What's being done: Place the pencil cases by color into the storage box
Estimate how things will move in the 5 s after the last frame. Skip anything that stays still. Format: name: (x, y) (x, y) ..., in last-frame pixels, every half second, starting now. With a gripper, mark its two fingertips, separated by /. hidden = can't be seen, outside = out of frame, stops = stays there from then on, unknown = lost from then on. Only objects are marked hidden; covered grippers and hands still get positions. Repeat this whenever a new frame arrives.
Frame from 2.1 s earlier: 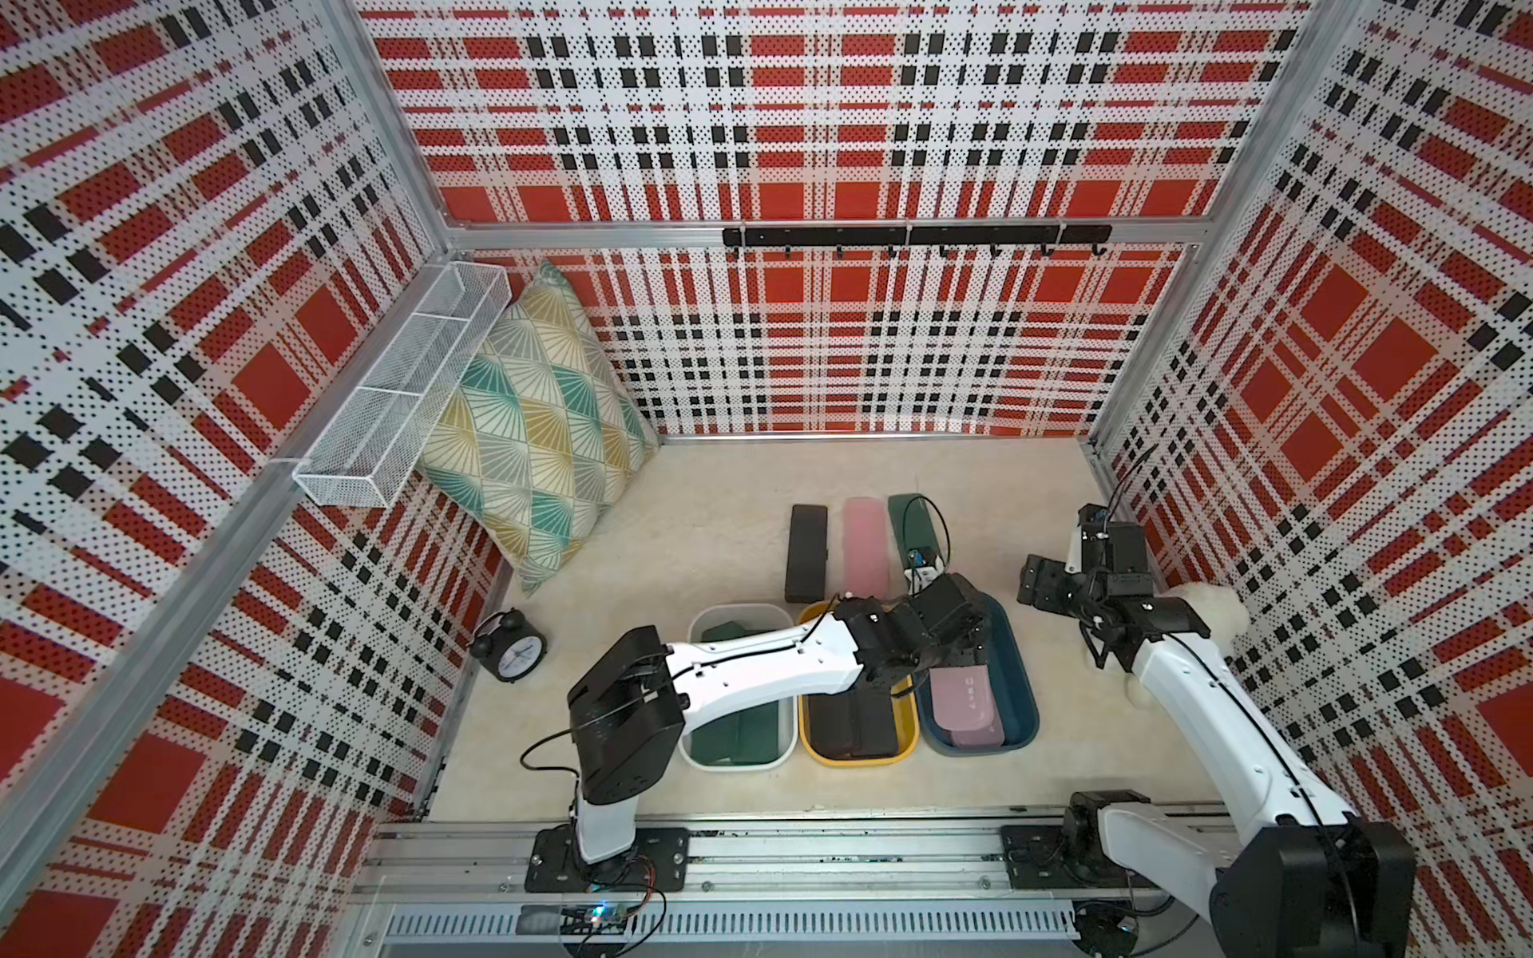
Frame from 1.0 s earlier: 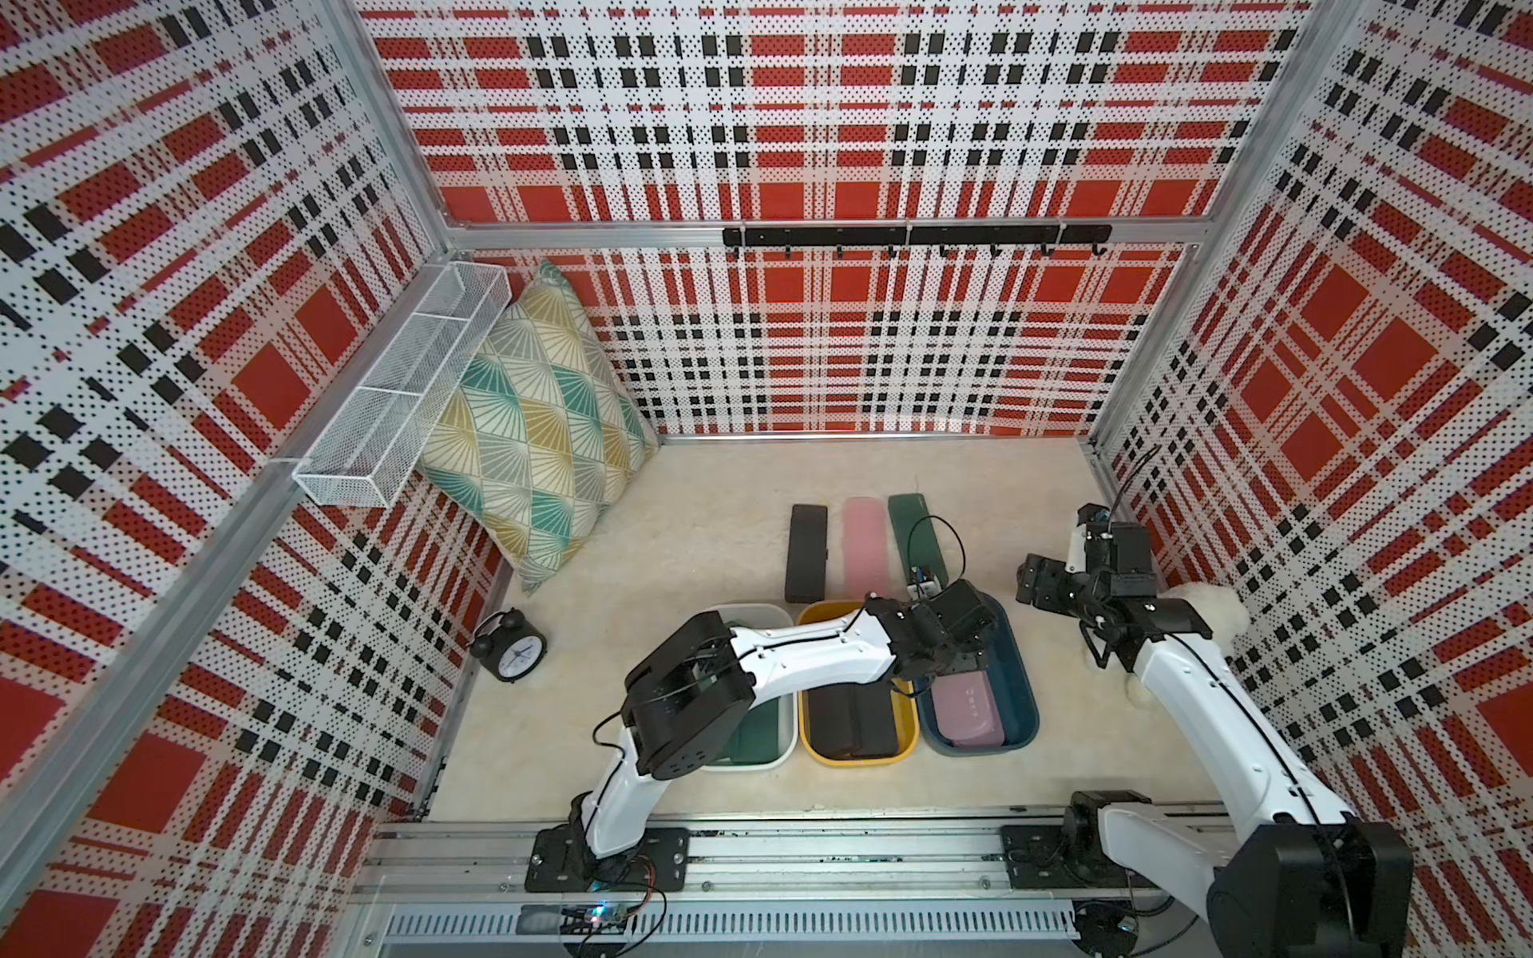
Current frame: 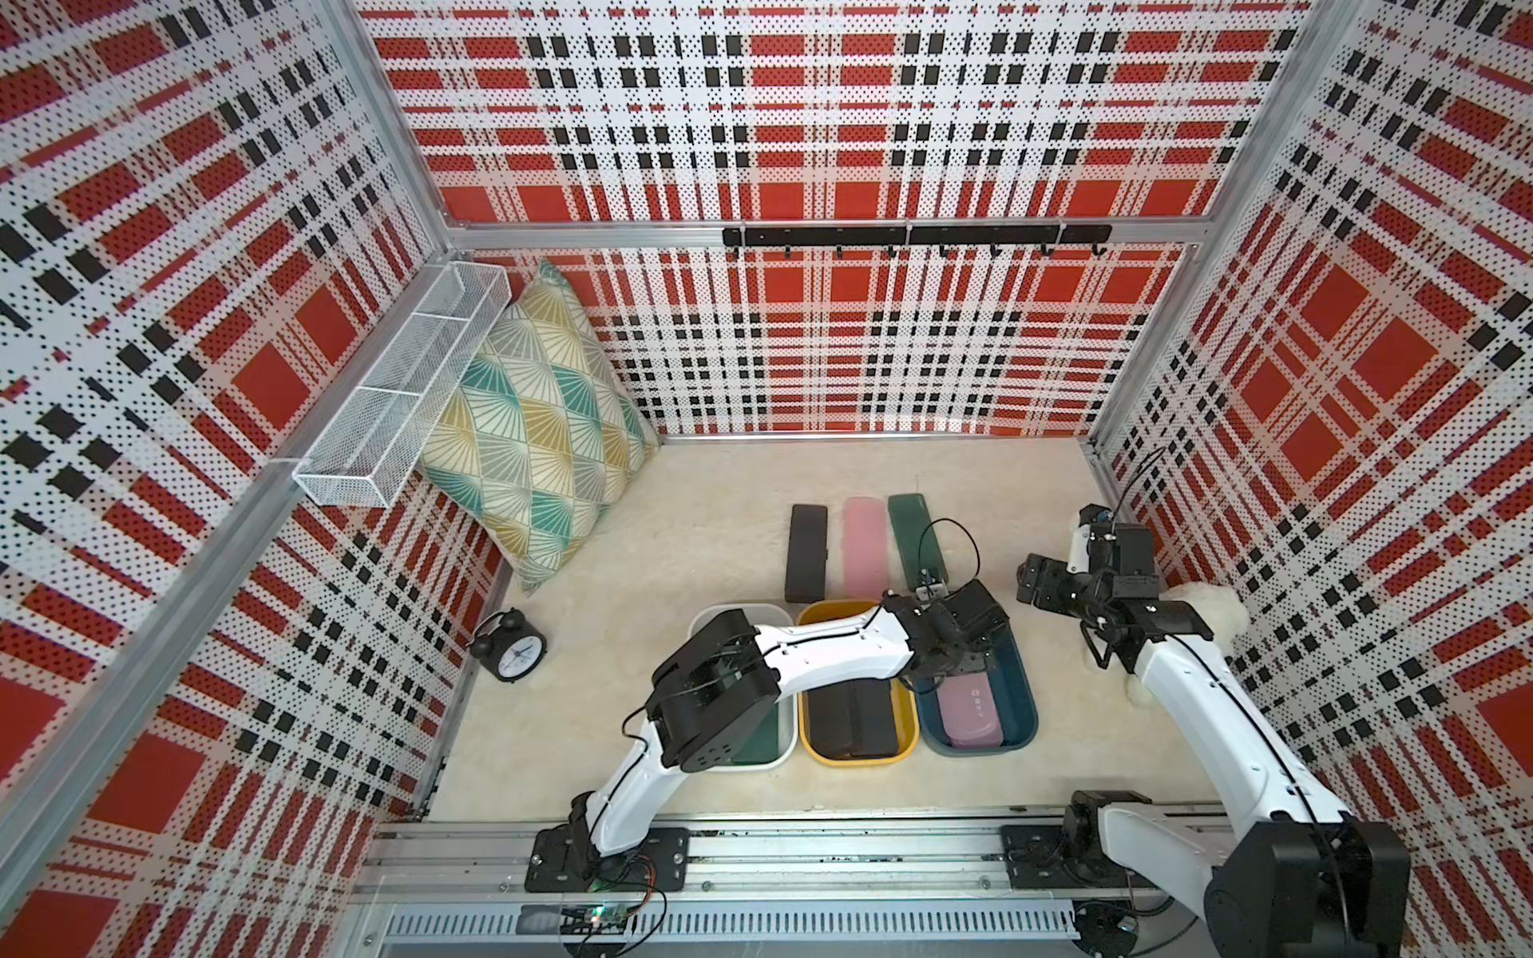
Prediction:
green pencil case: (915, 541) (915, 541) (915, 541) (915, 541) (915, 541) (915, 541) (915, 541) (915, 541) (915, 541) (927, 541) (939, 505)
robot's left gripper: (933, 659)/(982, 651) (934, 659)/(985, 650) (934, 658)/(990, 650) (940, 632)/(1001, 623) (881, 574)/(944, 567) (794, 555)/(853, 544) (771, 528)/(826, 515) (763, 528)/(816, 515) (761, 528)/(814, 514) (755, 525)/(808, 511) (739, 528)/(792, 514)
robot's right gripper: (1020, 571)/(1073, 584) (1020, 571)/(1073, 584) (1021, 571)/(1074, 584) (1025, 569)/(1077, 583) (999, 571)/(1050, 579) (929, 551)/(985, 550) (900, 536)/(954, 533) (893, 539)/(944, 535) (894, 548)/(939, 544) (905, 547)/(944, 544) (917, 511)/(958, 508)

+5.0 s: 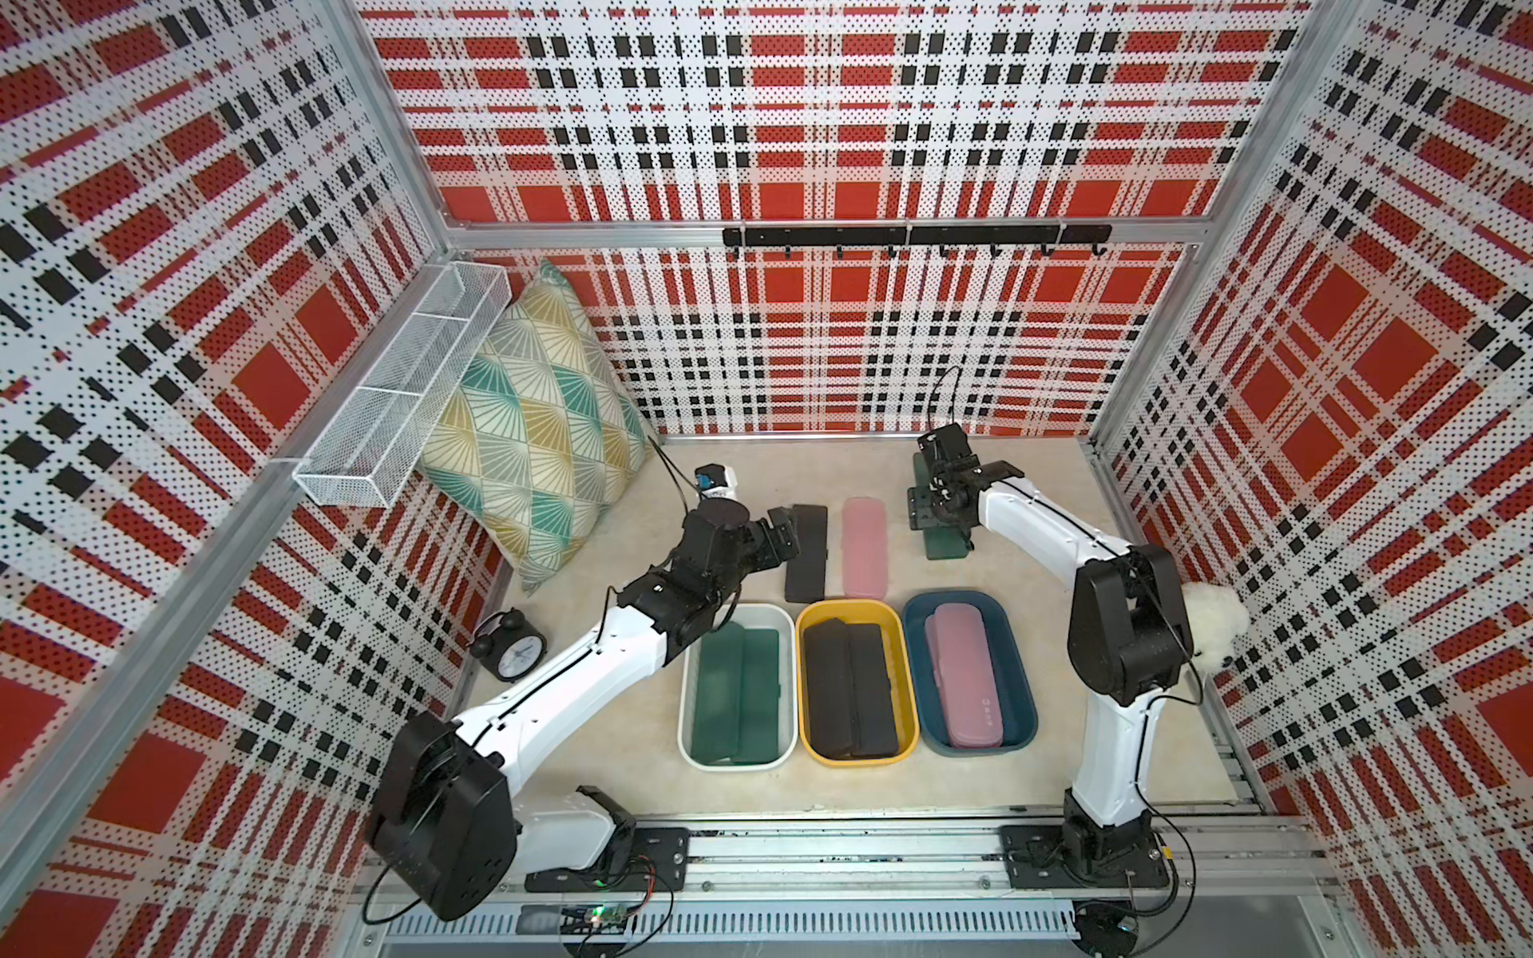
green pencil case: (939, 505) (896, 527) (835, 566) (781, 603) (757, 638) (752, 671) (755, 680) stops
robot's left gripper: (739, 528)/(792, 514) (722, 535)/(774, 519) (696, 538)/(747, 518) (630, 561)/(677, 530) (629, 571)/(676, 540) (629, 569)/(676, 538) (631, 569)/(678, 539) (633, 570)/(680, 540) (633, 570)/(681, 540) (639, 571)/(687, 540) (669, 578)/(719, 551)
robot's right gripper: (917, 511)/(958, 508) (873, 532)/(918, 523) (786, 582)/(833, 568) (749, 616)/(798, 606) (726, 658)/(775, 651) (728, 683)/(777, 678) (731, 692)/(781, 688) (734, 698)/(782, 694) (725, 698)/(784, 693) (721, 690)/(785, 681) (749, 670)/(814, 660)

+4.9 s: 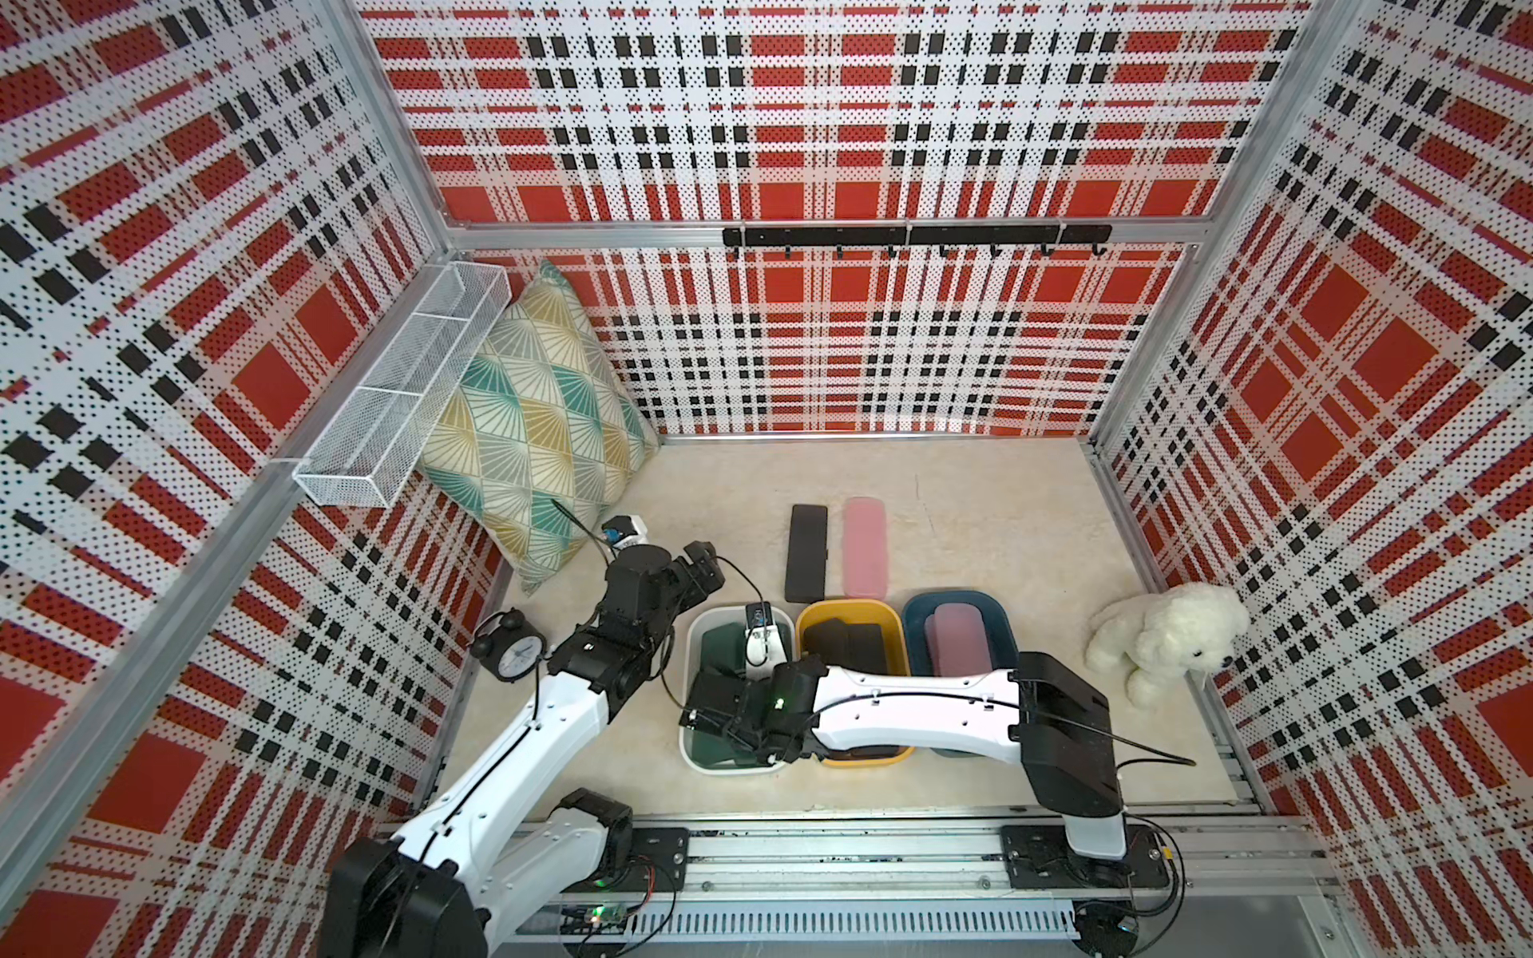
black pencil case: (807, 553) (807, 553) (807, 553) (807, 553) (807, 553) (807, 553) (807, 553) (807, 553) (817, 520) (834, 554) (852, 588)
robot's left gripper: (663, 576)/(712, 548) (707, 552)/(756, 530) (793, 543)/(843, 533) (798, 542)/(850, 536) (787, 545)/(839, 544) (780, 553)/(831, 553) (789, 556)/(829, 556) (791, 552)/(826, 552) (799, 516)/(838, 513) (818, 518)/(860, 515) (833, 577)/(878, 573)
robot's right gripper: (736, 678)/(800, 667) (830, 634)/(897, 635) (913, 606)/(978, 618) (911, 601)/(974, 611) (905, 599)/(968, 608) (904, 601)/(966, 610) (903, 602)/(965, 610) (907, 604)/(969, 613) (925, 608)/(988, 619) (947, 603)/(1011, 616) (964, 600)/(1030, 611)

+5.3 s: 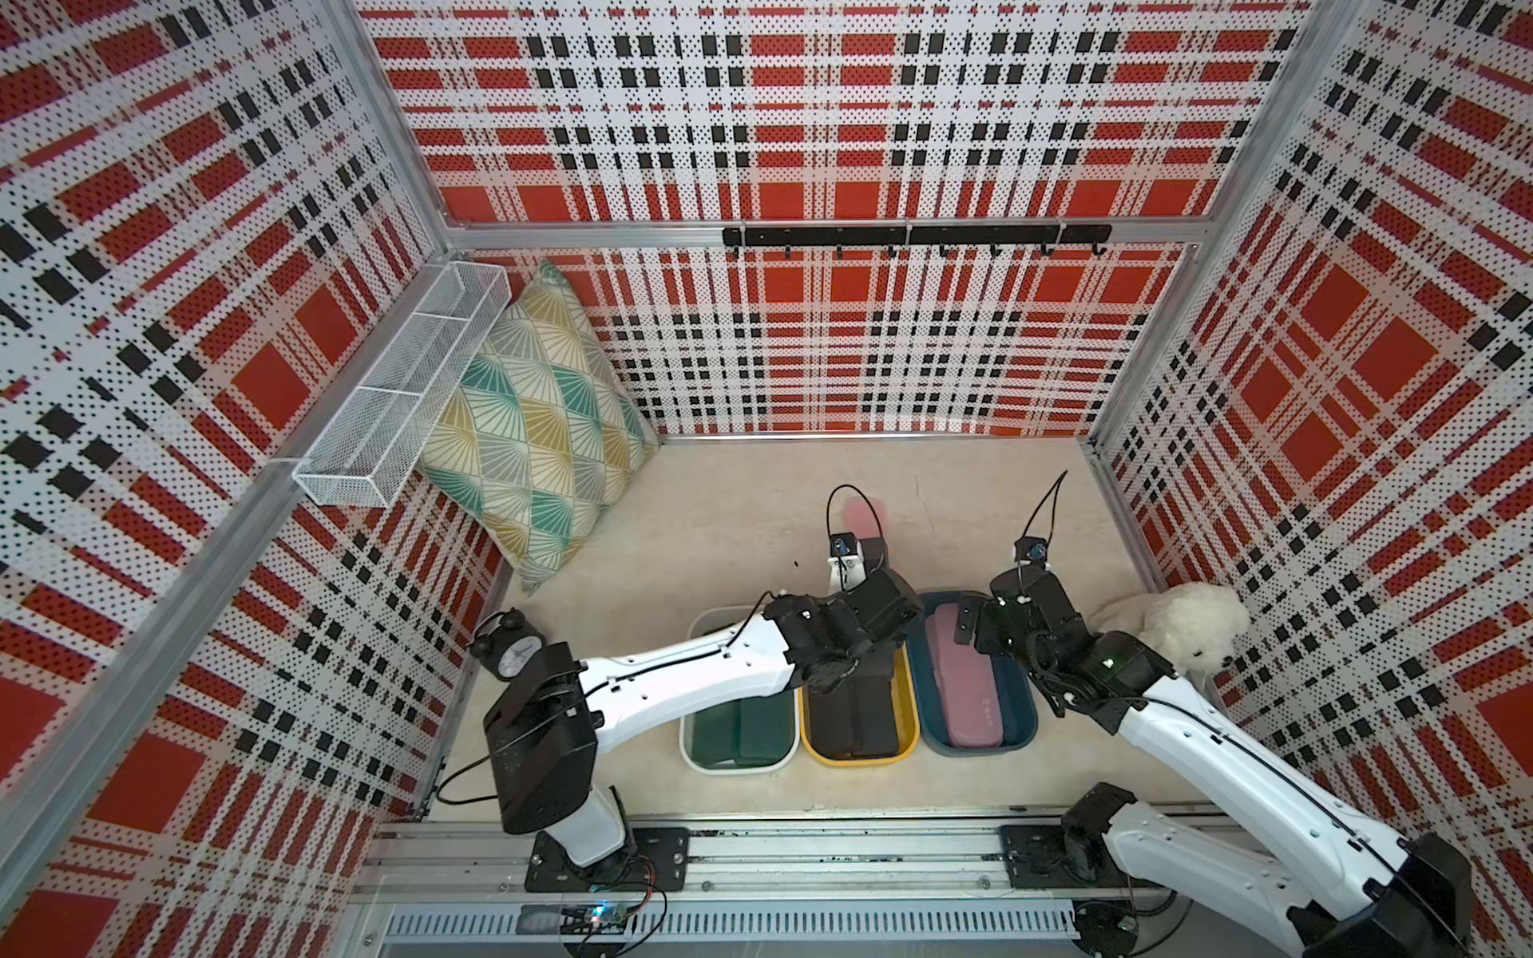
black pencil case: (862, 608) (867, 631) (872, 654) (874, 660) (876, 661) stops
robot's left gripper: (844, 613)/(890, 609) (848, 645)/(893, 638) (845, 660)/(889, 652) (850, 665)/(894, 658) (859, 663)/(903, 656) (858, 666)/(902, 660) (855, 670)/(905, 665) (860, 667)/(914, 661) (862, 661)/(916, 655) (876, 628)/(911, 624) (864, 567)/(865, 567)

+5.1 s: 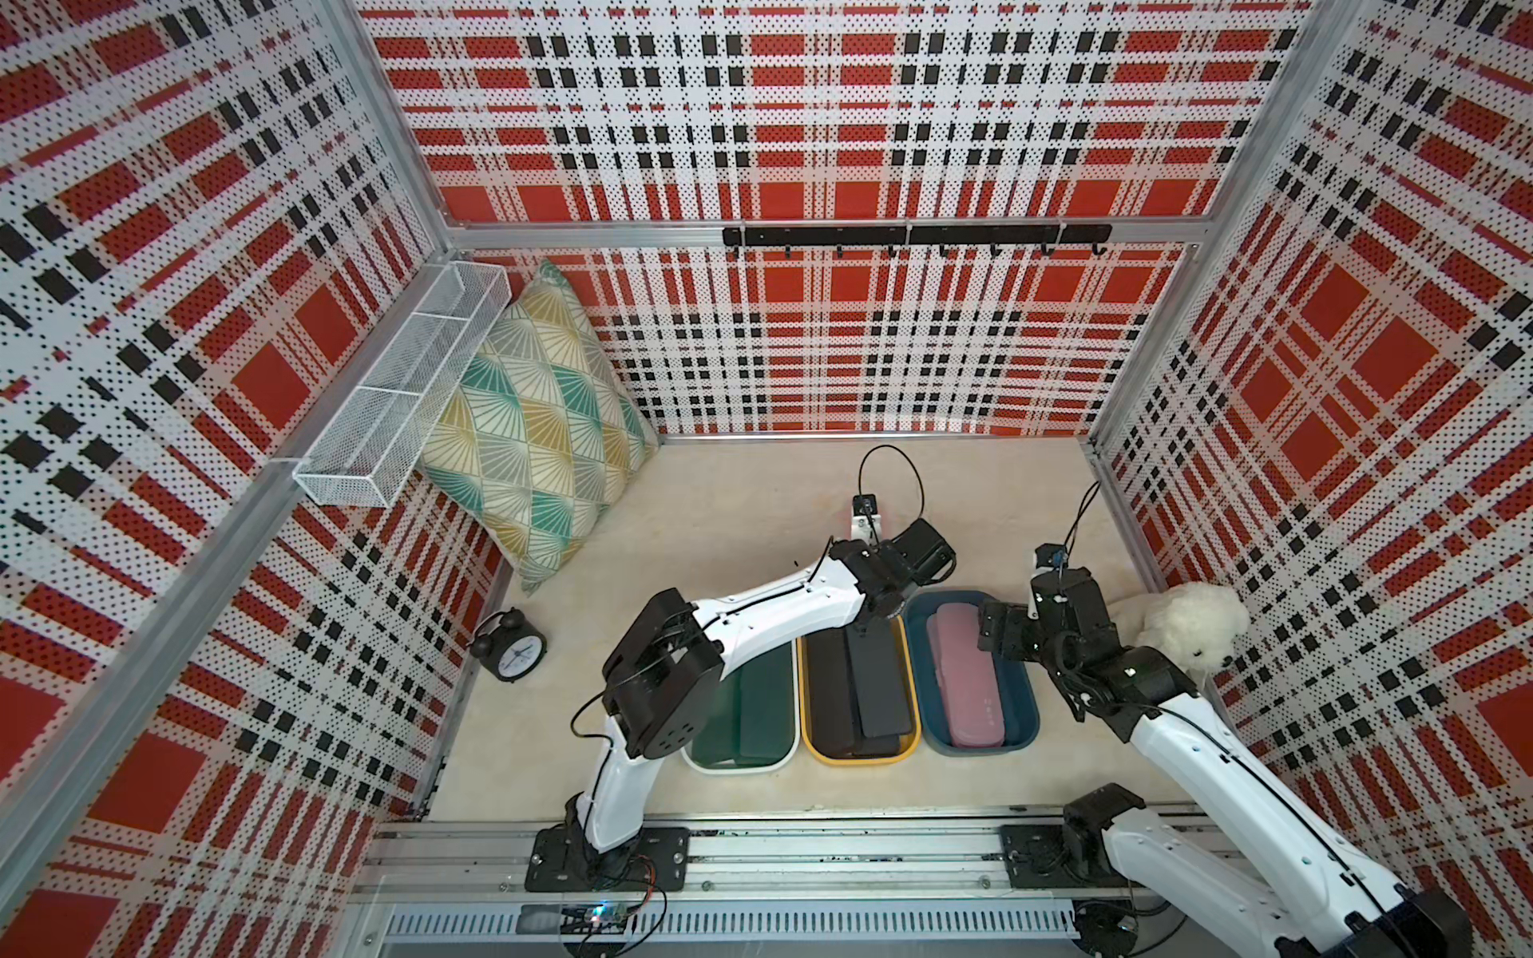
robot's left gripper: (864, 569)/(865, 569) (877, 577)/(879, 577) (879, 595)/(881, 595) (880, 595)/(882, 595) (805, 572)/(843, 566) (750, 566)/(803, 553) (739, 562)/(791, 547) stops
robot's right gripper: (982, 611)/(1046, 617) (982, 611)/(1046, 618) (982, 612)/(1046, 618) (981, 615)/(1045, 621) (943, 579)/(1005, 579) (870, 546)/(928, 542) (836, 524)/(890, 525) (835, 527)/(888, 527) (838, 537)/(890, 536) stops

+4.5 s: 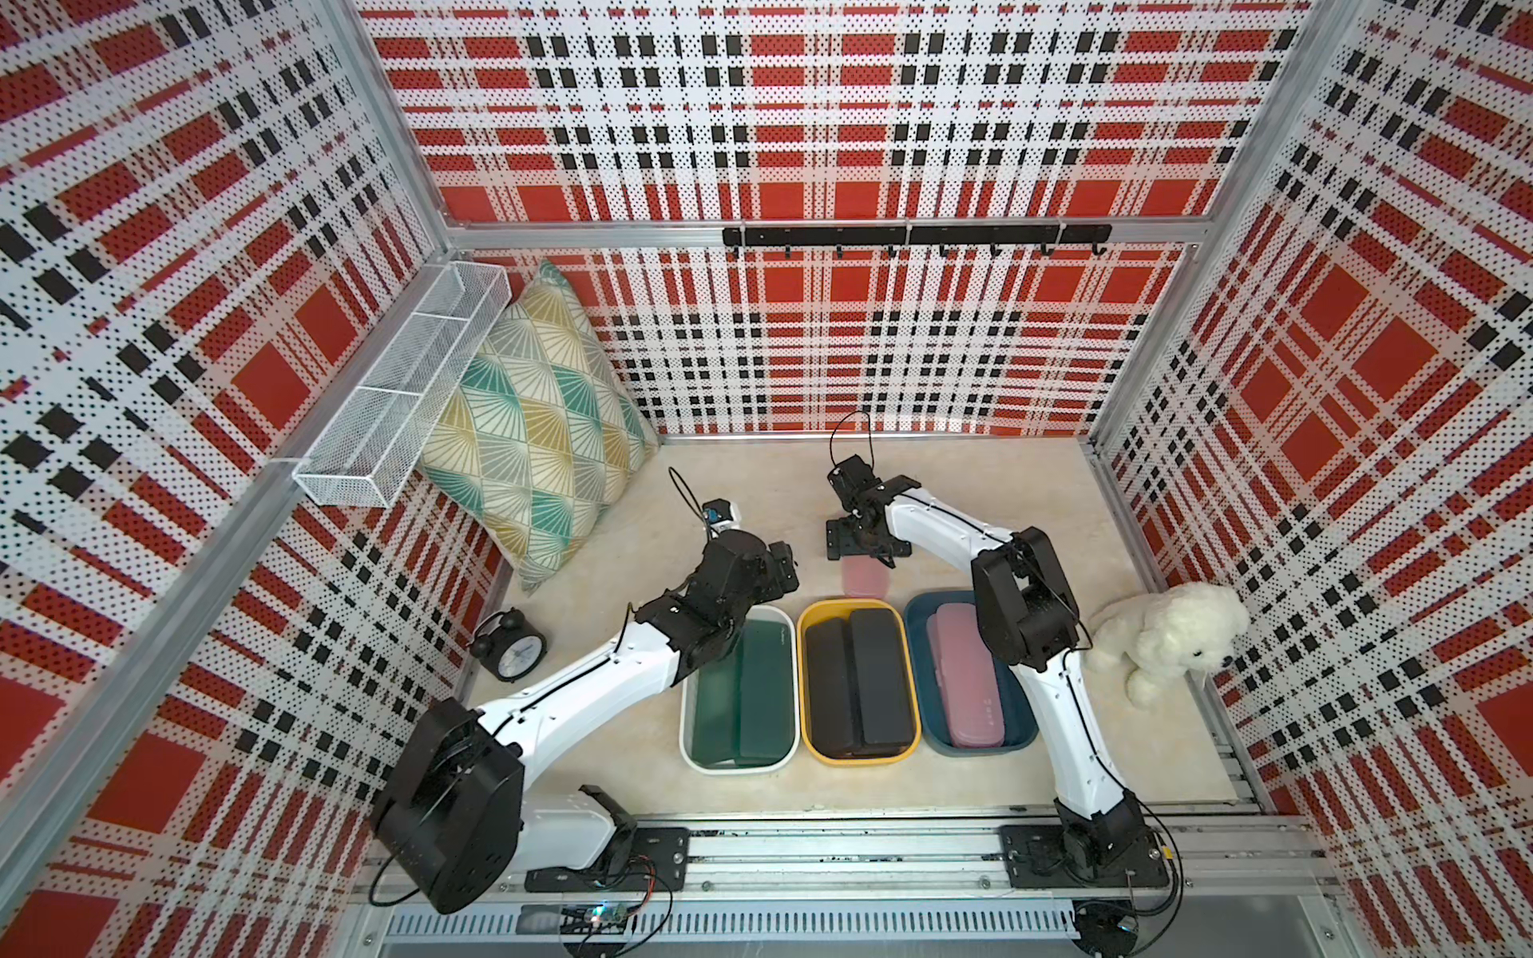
pink pencil case: (865, 546) (865, 546) (886, 546) (908, 546) (929, 546) (956, 608) (961, 649) (963, 670) stops
robot's right gripper: (839, 549)/(890, 547) (843, 546)/(886, 545) (846, 537)/(889, 535) (863, 513)/(909, 511) (903, 534)/(954, 532) (927, 592)/(981, 588) (930, 644)/(984, 639) (928, 662)/(982, 655) stops

